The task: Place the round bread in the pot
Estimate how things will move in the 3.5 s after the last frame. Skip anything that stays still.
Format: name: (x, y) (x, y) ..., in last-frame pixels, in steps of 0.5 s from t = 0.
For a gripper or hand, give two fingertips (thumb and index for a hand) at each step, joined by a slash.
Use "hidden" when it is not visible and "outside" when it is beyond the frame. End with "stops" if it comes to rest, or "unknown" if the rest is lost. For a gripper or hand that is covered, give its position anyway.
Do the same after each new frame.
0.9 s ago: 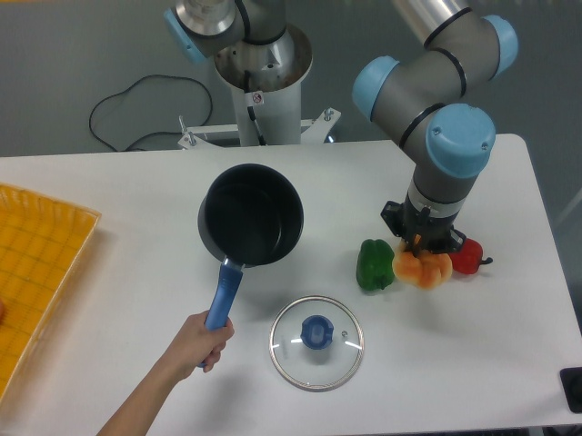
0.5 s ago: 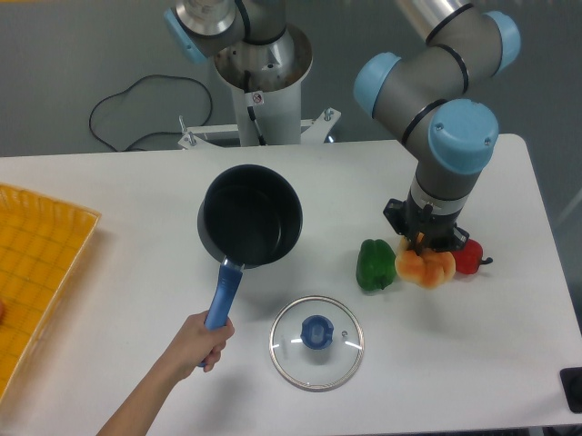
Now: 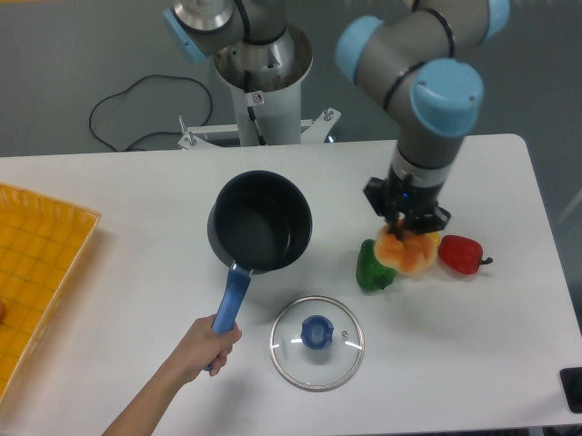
round bread: (405, 251) (349, 239) (293, 228) (265, 222) (263, 227) (251, 246) (269, 236) (282, 215)
dark pot with blue handle: (256, 233) (256, 233) (255, 233) (250, 234) (249, 236) (235, 253) (244, 239) (258, 206)
human hand: (236, 328)/(229, 349) (236, 328)/(229, 348) (236, 327)/(228, 348) (232, 326)/(225, 348) (232, 327)/(225, 348) (211, 331)/(203, 351) (193, 294)/(180, 311) (181, 228)/(174, 211)
gripper: (404, 236)/(394, 231) (351, 226)/(342, 221) (285, 208)/(276, 202) (266, 210)/(254, 201) (272, 216)/(242, 193) (304, 210)/(263, 183) (362, 212)/(320, 183) (403, 216)/(362, 185)

